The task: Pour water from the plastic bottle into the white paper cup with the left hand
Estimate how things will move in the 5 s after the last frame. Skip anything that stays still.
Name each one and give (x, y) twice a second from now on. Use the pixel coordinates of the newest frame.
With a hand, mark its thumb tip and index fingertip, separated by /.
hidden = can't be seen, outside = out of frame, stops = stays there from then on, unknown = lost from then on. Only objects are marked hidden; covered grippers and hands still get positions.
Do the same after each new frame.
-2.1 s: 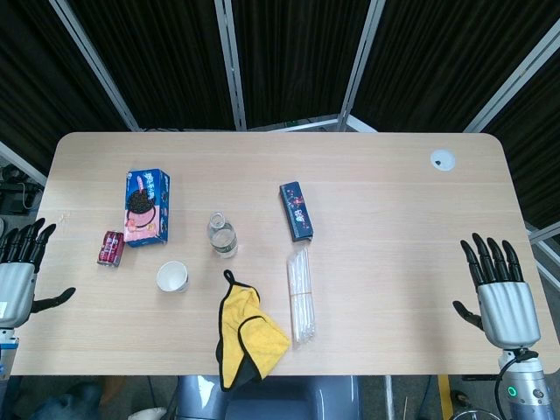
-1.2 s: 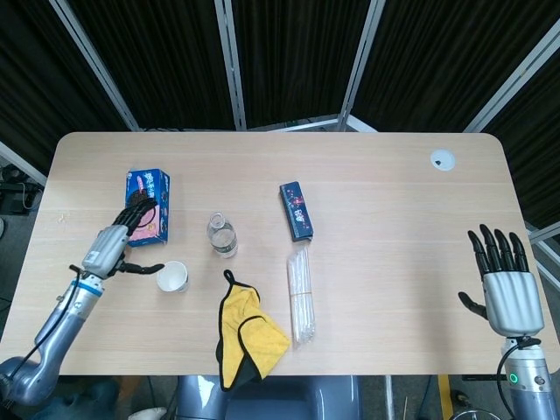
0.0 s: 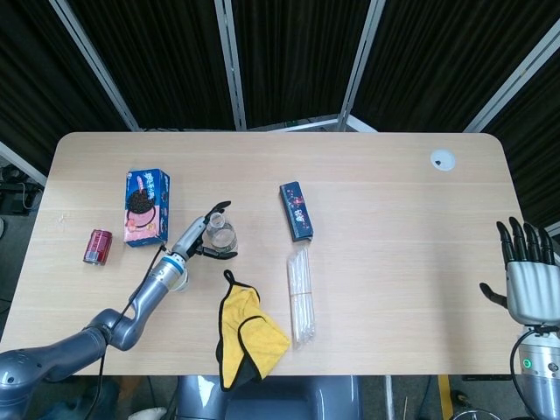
clear plastic water bottle: (222, 235) (225, 235) (226, 233) (195, 219) (135, 226) (122, 239) (123, 240) (125, 240) (123, 239) (116, 235) (115, 234)
left robot hand: (236, 254)/(230, 202) (243, 253)/(244, 219) (242, 236)/(242, 231) (213, 229)/(214, 219) (150, 237)/(152, 219) (131, 256)/(138, 230) (128, 259)/(140, 232) (130, 260)/(144, 233) (128, 259)/(143, 232) (121, 257)/(137, 229) (120, 256)/(138, 228)
right robot hand: (481, 284)/(499, 222) (487, 283)/(507, 221) (487, 283)/(507, 221) (482, 286)/(502, 224) (474, 291)/(491, 228) (473, 293)/(488, 230) (477, 292)/(493, 229) stops

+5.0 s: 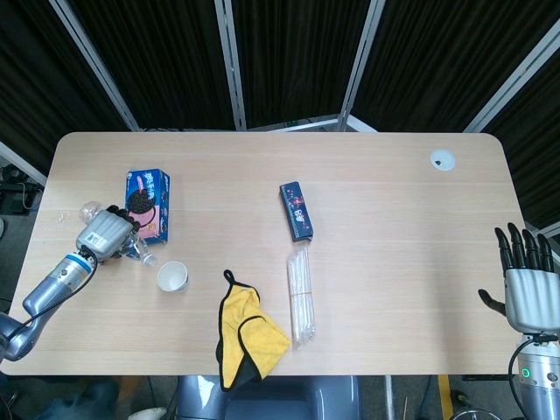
clear plastic water bottle: (115, 234) (118, 231) (119, 230) (122, 230) (123, 229) (126, 234) (141, 231) (175, 223) (206, 227) (218, 235) (221, 242)
left robot hand: (120, 256)/(138, 228) (122, 255)/(142, 226) (123, 255)/(143, 224) (125, 254)/(146, 225) (126, 254)/(147, 224) (130, 256)/(148, 229) (151, 248)/(160, 227) (193, 231)/(194, 223) (223, 234)/(225, 228) (235, 244)/(236, 232) (236, 254)/(237, 223)

